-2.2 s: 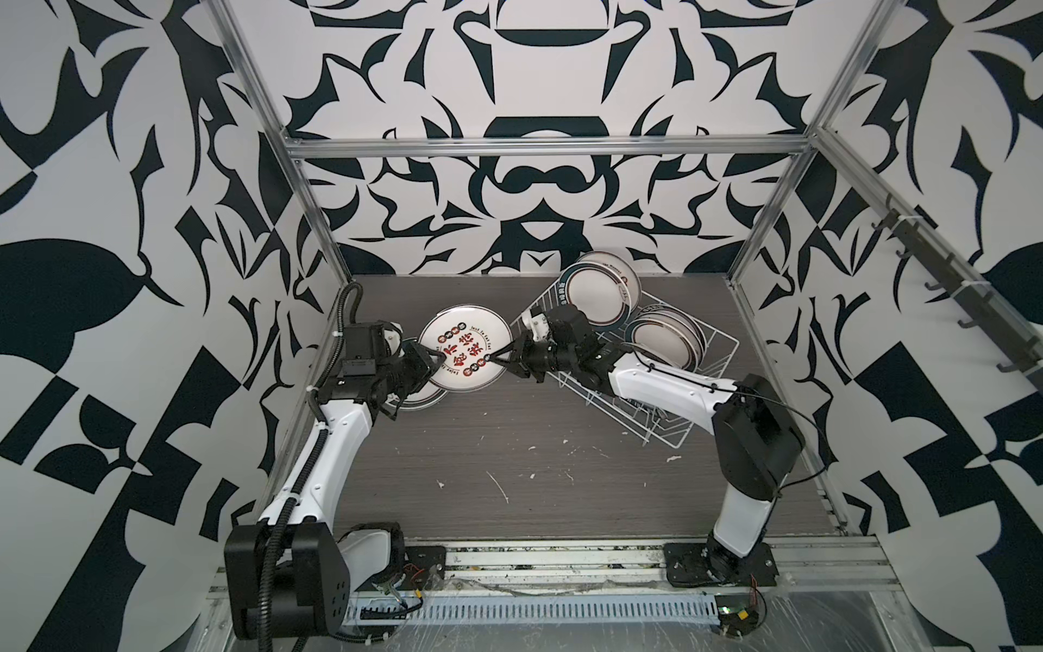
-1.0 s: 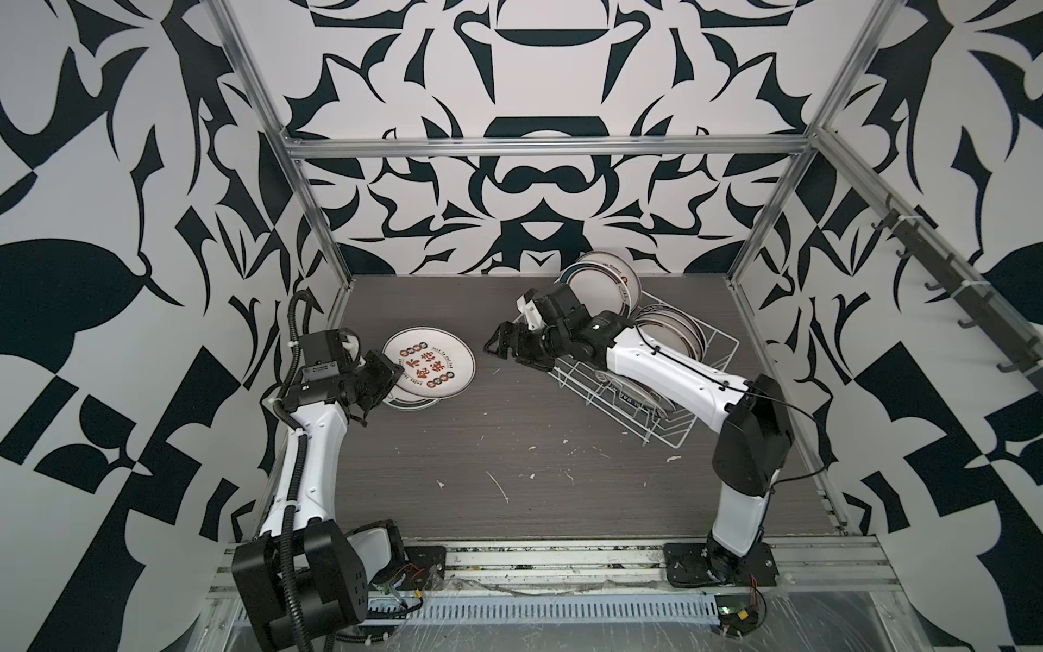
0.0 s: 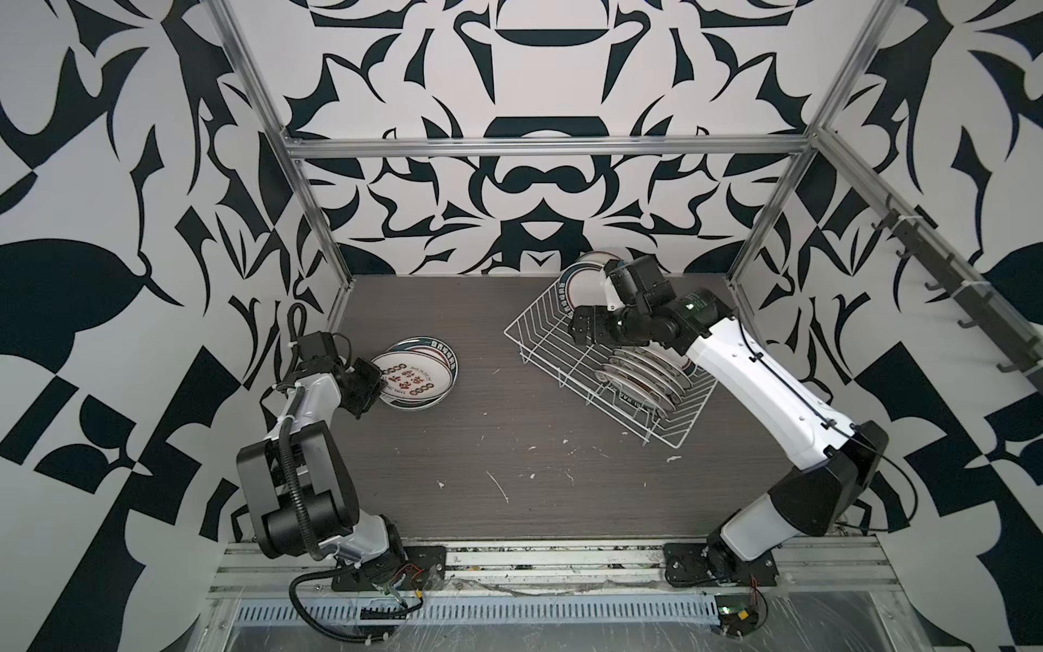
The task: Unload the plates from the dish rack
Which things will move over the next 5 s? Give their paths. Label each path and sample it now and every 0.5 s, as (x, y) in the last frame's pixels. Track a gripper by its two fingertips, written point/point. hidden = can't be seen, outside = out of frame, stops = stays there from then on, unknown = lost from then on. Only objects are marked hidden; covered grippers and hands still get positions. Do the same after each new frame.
plate with green and red rings: (593, 295) (593, 295) (593, 295) (593, 295) (593, 295) (593, 295) (593, 295) (593, 296) (594, 285) (585, 279) (557, 306)
robot's left gripper: (384, 386)/(385, 383) (378, 394)/(387, 379) (376, 399)/(389, 376) (370, 396)/(391, 360) (381, 382)/(403, 347) (390, 383)/(413, 349) (395, 382)/(419, 349) (394, 383)/(419, 350) (392, 378)/(417, 346) (396, 371)/(421, 341) (423, 357)/(447, 330)
robot's right gripper: (570, 329)/(612, 330) (577, 335)/(618, 336) (577, 339)/(618, 339) (594, 316)/(634, 311) (597, 294)/(632, 281) (605, 298)/(630, 286) (604, 293)/(615, 286) (606, 292)/(609, 290) (613, 286)/(616, 284) (612, 264)/(615, 263) (572, 320)/(574, 321)

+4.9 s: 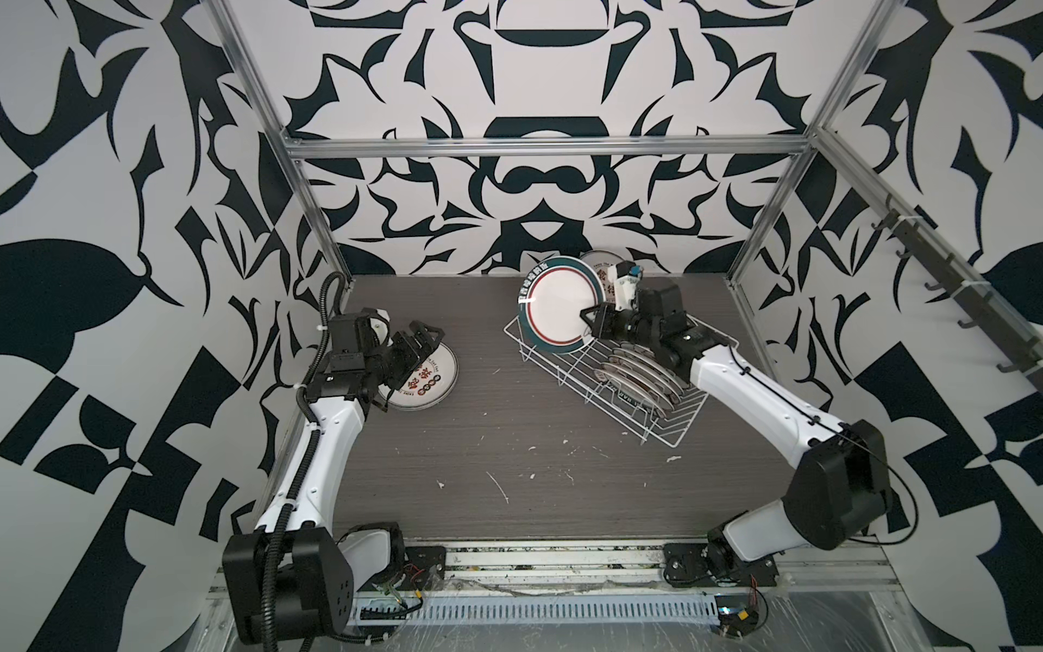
plate with green and red rings: (561, 303) (539, 323) (503, 348) (484, 343) (473, 341) (451, 352) (409, 366) (402, 377) (406, 381) (409, 380) (414, 376)
robot's left gripper: (418, 360)/(442, 332) (436, 358)/(456, 331) (450, 356)/(465, 332) (455, 353)/(464, 339) (454, 350)/(456, 345) (426, 358)/(429, 355) (385, 376)/(387, 372) (380, 389)/(382, 384) (380, 396)/(385, 387) (379, 405)/(389, 387) (379, 397)/(391, 376)
robot's right gripper: (582, 312)/(584, 313) (560, 333)/(562, 335) (518, 361)/(520, 363) (499, 356)/(500, 359) (491, 351)/(493, 355) (490, 351)/(503, 360) (538, 324)/(558, 325) (603, 305)/(625, 306) (616, 310)/(637, 312) (615, 302)/(635, 303) (622, 296)/(642, 297)

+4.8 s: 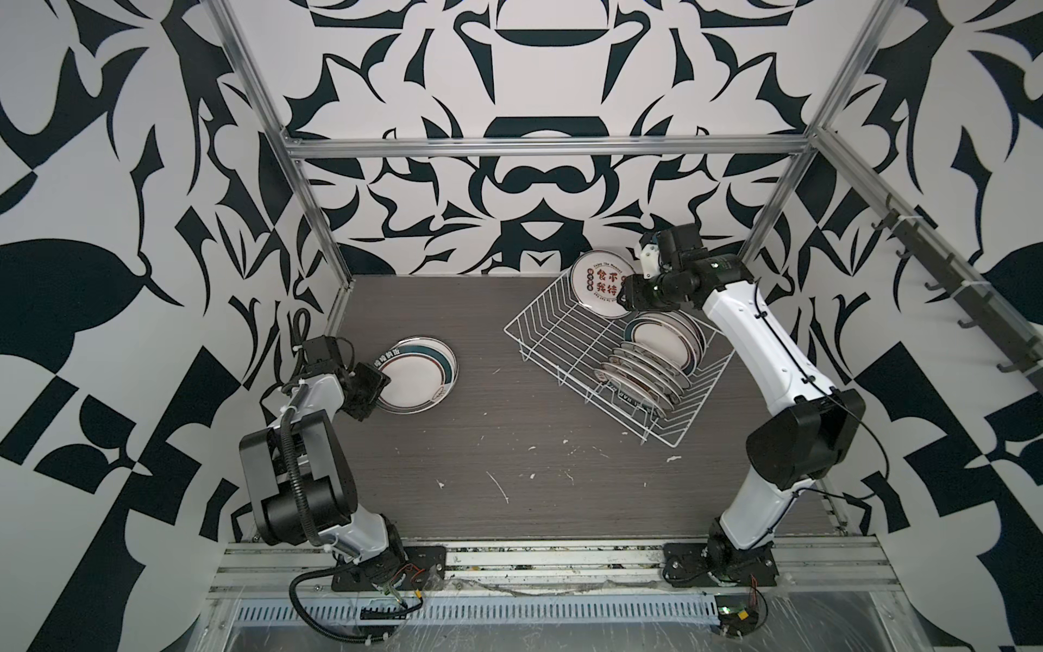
white plate with red characters: (605, 284) (605, 284) (605, 284) (605, 284) (605, 284) (605, 284) (605, 285) (602, 278) (573, 268) (525, 314) (491, 342)
robot's left gripper: (378, 399)/(389, 379) (379, 396)/(392, 373) (376, 400)/(395, 367) (372, 393)/(393, 357) (374, 392)/(394, 356) (375, 395)/(396, 359) (380, 403)/(400, 366) (384, 401)/(404, 365) (386, 387)/(405, 353) (408, 378)/(426, 346) (422, 371)/(435, 343)
robot's right gripper: (618, 299)/(638, 300) (623, 298)/(643, 297) (620, 293)/(639, 290) (619, 277)/(641, 272) (616, 273)/(638, 267) (619, 279)/(629, 275) (622, 283)/(626, 281) (628, 280)/(630, 279) (617, 260)/(620, 260) (549, 332)/(551, 333) (509, 357)/(511, 358)

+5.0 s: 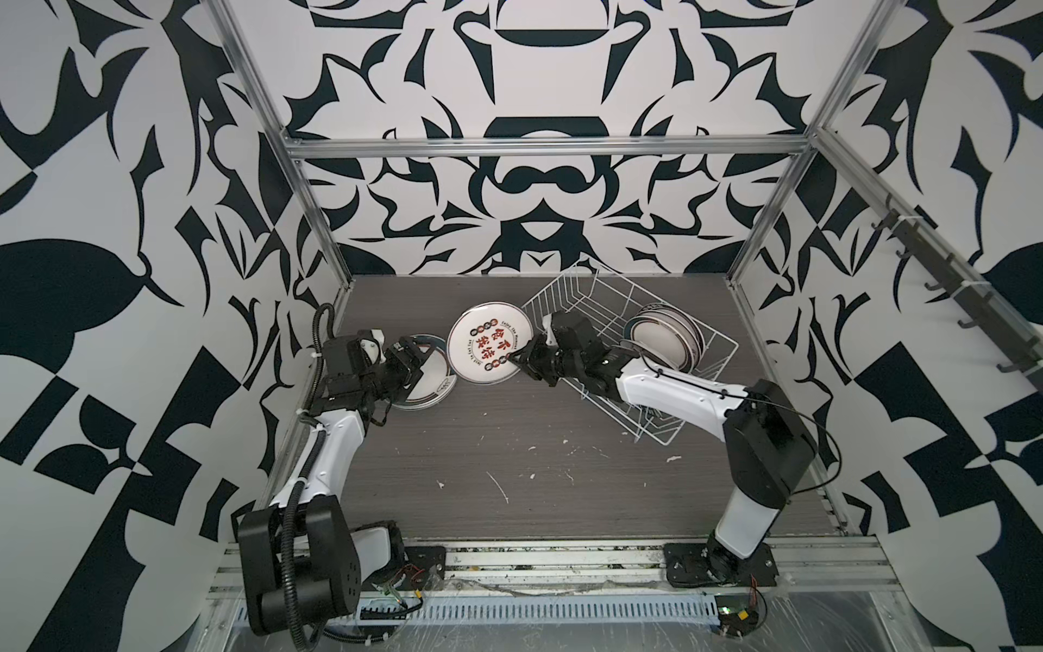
white plate with red characters: (491, 342) (460, 349) (453, 344) (427, 360) (411, 369) (405, 373) (405, 375) (409, 373) (415, 370) stops
robot's left gripper: (422, 371)/(435, 343) (430, 365)/(435, 354) (431, 363)/(432, 360) (409, 376)/(410, 373) (388, 386)/(390, 383) (383, 390)/(385, 387) (379, 397)/(386, 383) (378, 396)/(388, 376) (380, 394)/(395, 369) (378, 401)/(400, 366) (372, 397)/(396, 361)
robot's right gripper: (509, 357)/(511, 358) (480, 363)/(482, 364) (472, 359)/(475, 362) (481, 357)/(495, 365) (533, 338)/(556, 342) (567, 335)/(591, 339) (581, 340)/(606, 343) (590, 337)/(616, 339) (591, 339)/(617, 340) (589, 346)/(619, 346) (595, 349)/(637, 346)

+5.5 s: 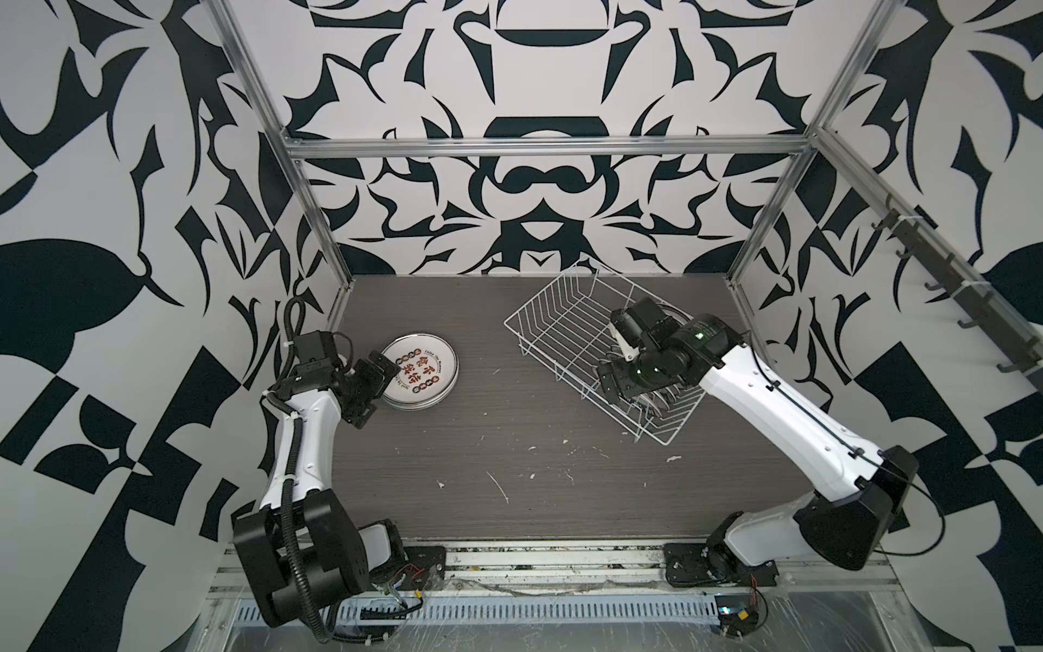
plate with lettered green rim: (626, 390) (626, 390) (626, 390) (626, 390) (626, 387) (623, 378) (608, 353) (578, 347) (528, 365) (496, 366) (489, 365)
robot's left gripper: (375, 405)/(399, 368) (378, 410)/(402, 373) (380, 412)/(403, 375) (382, 404)/(405, 368) (388, 403)/(411, 367) (392, 404)/(414, 369) (394, 404)/(416, 369) (416, 391)/(440, 360) (452, 377)/(473, 354) (467, 375)/(478, 363) (466, 372)/(471, 367)
robot's right gripper: (605, 387)/(649, 374) (611, 391)/(642, 380) (614, 395)/(637, 386) (623, 390)/(635, 383) (638, 383)/(642, 381) (643, 375)/(645, 374) (642, 350)/(644, 349) (606, 347)/(608, 346) (554, 378)/(555, 378) (520, 378)/(522, 379) (515, 378)/(517, 380)

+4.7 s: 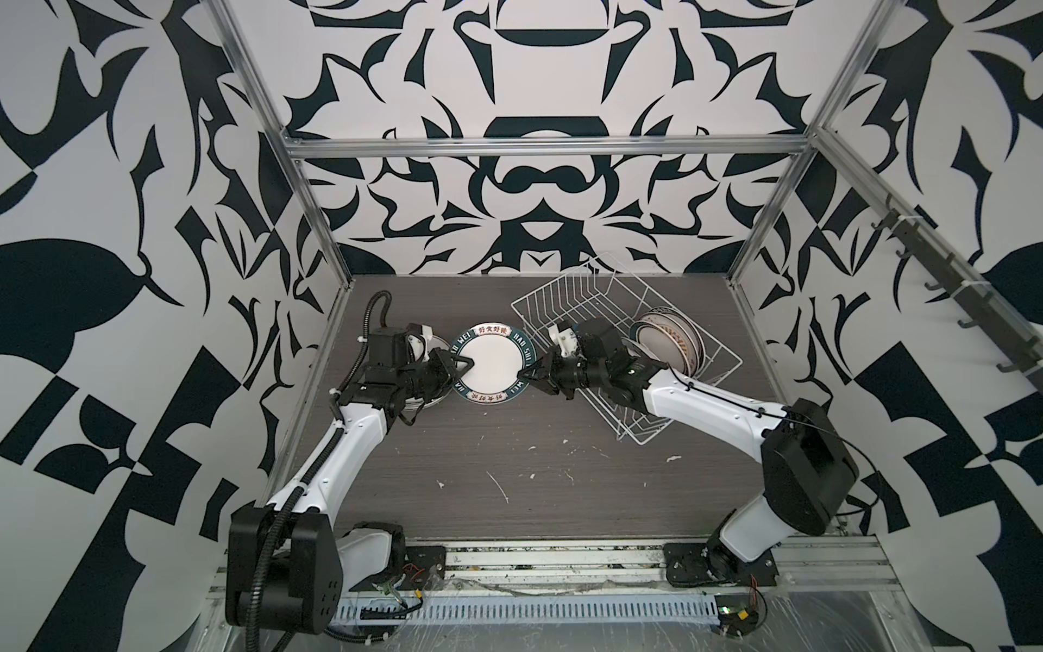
plate with lettered green rim: (492, 362) (488, 376) (486, 403) (478, 416) (471, 430) (473, 429) (470, 437) stops
robot's left gripper: (469, 370)/(474, 364) (468, 375)/(469, 373) (462, 401)/(464, 399) (447, 436)/(450, 434) (449, 434)/(451, 432) (450, 432)/(452, 430) (441, 448)/(450, 439) (432, 461)/(450, 443) (420, 461)/(449, 434) (417, 451)/(448, 420) (411, 441)/(442, 409)
robot's right gripper: (518, 376)/(519, 377) (515, 389)/(522, 394) (539, 387)/(560, 390) (577, 383)/(602, 376) (609, 386)/(635, 376) (620, 383)/(646, 371) (620, 384)/(645, 371) (618, 387)/(643, 373) (614, 389)/(635, 375) (622, 384)/(633, 377) (636, 375)/(638, 374)

